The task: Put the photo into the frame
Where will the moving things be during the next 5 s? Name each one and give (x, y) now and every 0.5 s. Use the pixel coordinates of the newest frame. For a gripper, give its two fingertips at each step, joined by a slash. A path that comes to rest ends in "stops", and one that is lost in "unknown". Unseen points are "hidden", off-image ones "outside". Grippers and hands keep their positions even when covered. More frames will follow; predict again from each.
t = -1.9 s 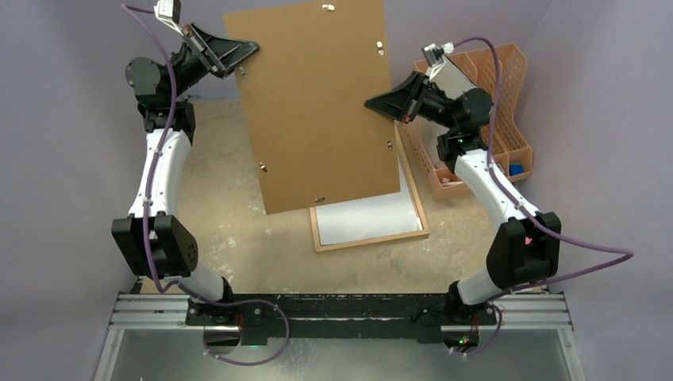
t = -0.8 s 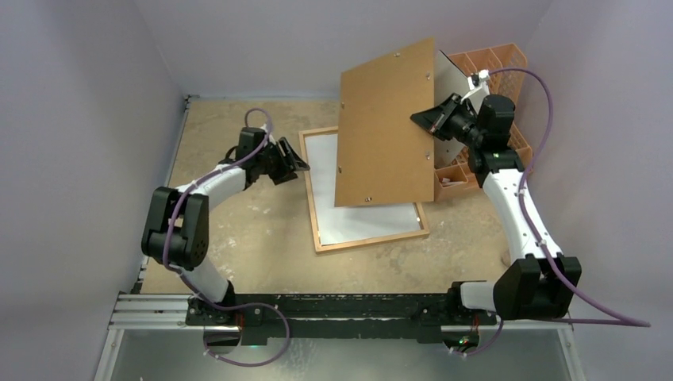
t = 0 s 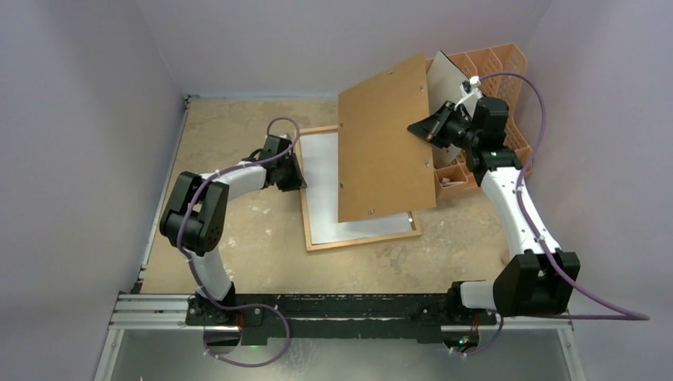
brown backing board: (385, 144) (356, 165) (334, 175) (326, 176) (321, 179) (318, 181) (317, 184) (318, 187) stops
wooden picture frame: (353, 184) (327, 189) (318, 190) stops
white photo sheet: (353, 184) (327, 189) (318, 190) stops
robot's left gripper: (299, 186)/(304, 184) (264, 196)/(270, 193) (255, 195)/(265, 191) stops
robot's right gripper: (410, 127)/(410, 127) (378, 144)/(378, 144) (356, 154)/(356, 154) (344, 157)/(344, 157) (341, 158)/(341, 158) (339, 159)/(339, 159) (339, 161)/(339, 161) (336, 167)/(344, 174) (333, 171)/(353, 180) (329, 179)/(353, 183) (335, 179)/(362, 176)

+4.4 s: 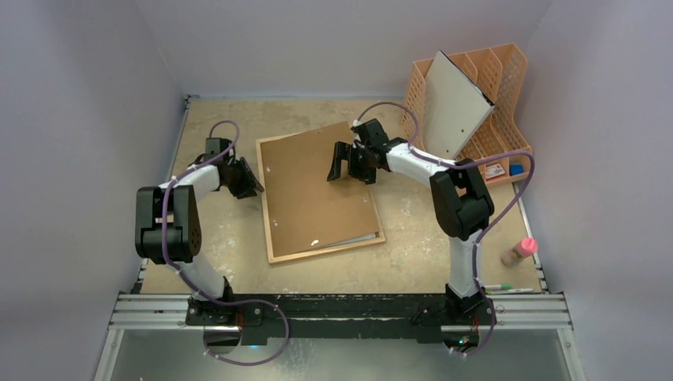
robot's left gripper: (256, 192)/(262, 188) (255, 194)/(263, 189) (253, 196)/(266, 187) (258, 197)/(268, 190) (260, 197)/(268, 191) (261, 197)/(267, 192) (262, 196)/(267, 193) (262, 196)/(267, 193) (263, 196)/(267, 193) (261, 203)/(269, 197) (265, 209)/(270, 205)
robot's right gripper: (329, 179)/(352, 183) (333, 178)/(359, 176) (348, 173)/(376, 170) (351, 185)/(374, 182) (358, 198)/(382, 195) (361, 205)/(381, 202) (365, 204)/(375, 203) (371, 203)/(372, 203) (363, 204)/(379, 202) (330, 192)/(342, 191) (292, 225)/(294, 224)

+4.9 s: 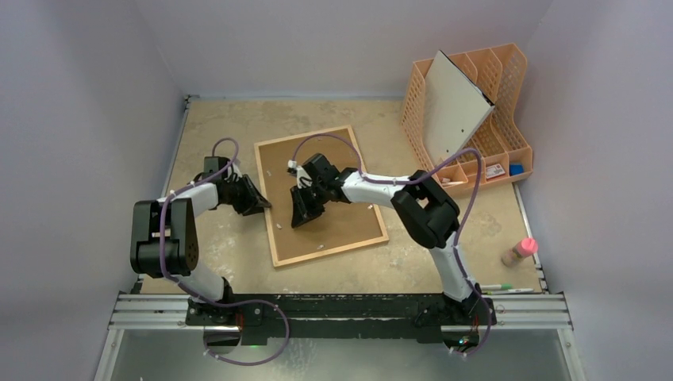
robot's left gripper: (265, 209)/(270, 205) (266, 209)/(270, 205) (266, 209)/(270, 205) (266, 209)/(270, 205) (266, 209)/(270, 205) (266, 209)/(270, 205) (267, 212)/(272, 208) (268, 223)/(274, 218) stops
robot's right gripper: (294, 225)/(296, 224) (286, 225)/(288, 224) (278, 227)/(281, 227) (275, 228)/(277, 227) (273, 227)/(276, 226) (271, 229)/(274, 227) (273, 230)/(279, 229) (283, 233)/(289, 234) (278, 233)/(282, 234) (278, 233)/(281, 235) (277, 239)/(279, 241)

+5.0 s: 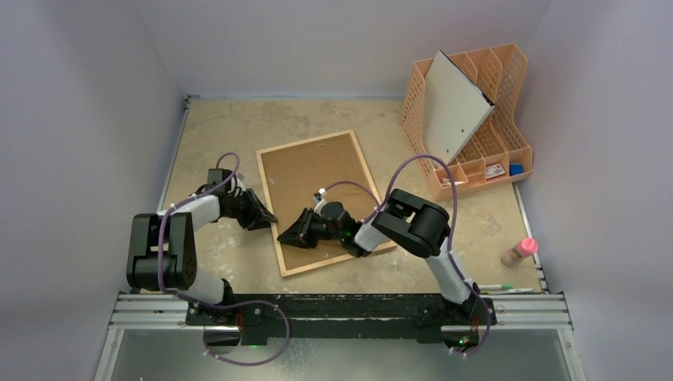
brown backing board: (322, 200) (322, 200) (322, 200) (323, 200) (325, 200) (329, 209) stops
wooden picture frame: (322, 200) (322, 200) (322, 200) (323, 200) (325, 200) (329, 209) stops
robot's left gripper: (272, 223)/(276, 219) (271, 224)/(276, 219) (264, 209)/(276, 200) (261, 176)/(271, 169) (264, 172)/(268, 169) (267, 190)/(270, 187) stops
robot's right gripper: (277, 239)/(279, 241) (287, 223)/(293, 226) (308, 196)/(317, 198) (291, 185)/(300, 187) (289, 189)/(297, 191) (284, 190)/(290, 191) (273, 193)/(278, 194) (274, 195)/(277, 195) (274, 196)/(276, 196) (271, 201)/(273, 202) (272, 205)/(277, 206)

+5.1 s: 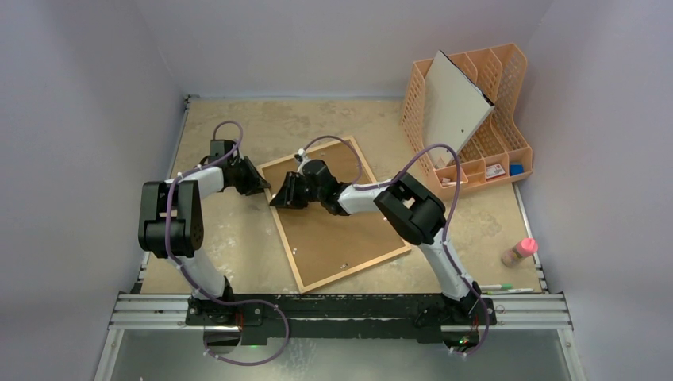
robot's left gripper: (266, 189)/(269, 186) (265, 192)/(273, 187) (264, 192)/(272, 186) (263, 185)/(267, 182) (263, 186)/(268, 183) (263, 184)/(267, 181) (257, 171)/(266, 165) (266, 150)/(277, 144) (279, 150)/(288, 146) (292, 152)/(299, 150) (294, 152)/(299, 151)
robot's right gripper: (272, 203)/(277, 204) (273, 198)/(276, 198) (272, 196)/(276, 197) (274, 195)/(278, 195) (272, 195)/(275, 195) (269, 193)/(273, 194) (295, 169)/(303, 171) (317, 154)/(327, 159) (316, 151)/(323, 156) (316, 148)/(321, 154) (315, 146)/(319, 150)

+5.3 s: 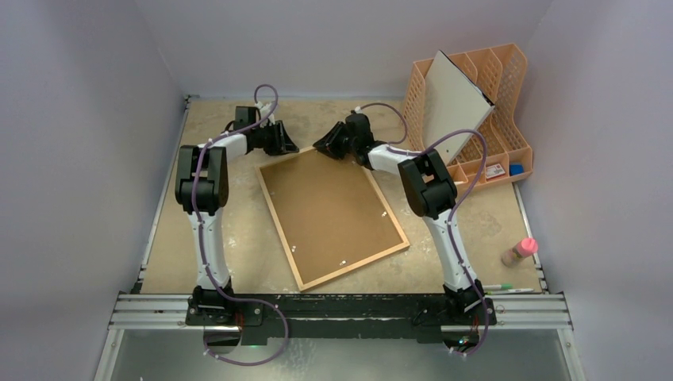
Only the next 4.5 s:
robot's left gripper: (294, 151)/(299, 150) (295, 151)/(299, 150) (297, 150)/(300, 149) (297, 147)/(302, 145) (278, 141)/(288, 136) (262, 166)/(275, 159) (268, 184)/(279, 176) stops
robot's right gripper: (314, 147)/(318, 150) (314, 148)/(317, 151) (313, 148)/(316, 151) (314, 136)/(324, 140) (352, 125)/(377, 123) (350, 158)/(371, 152) (351, 161)/(366, 157) (354, 159)/(361, 158) (355, 158)/(357, 158) (350, 161)/(363, 161)

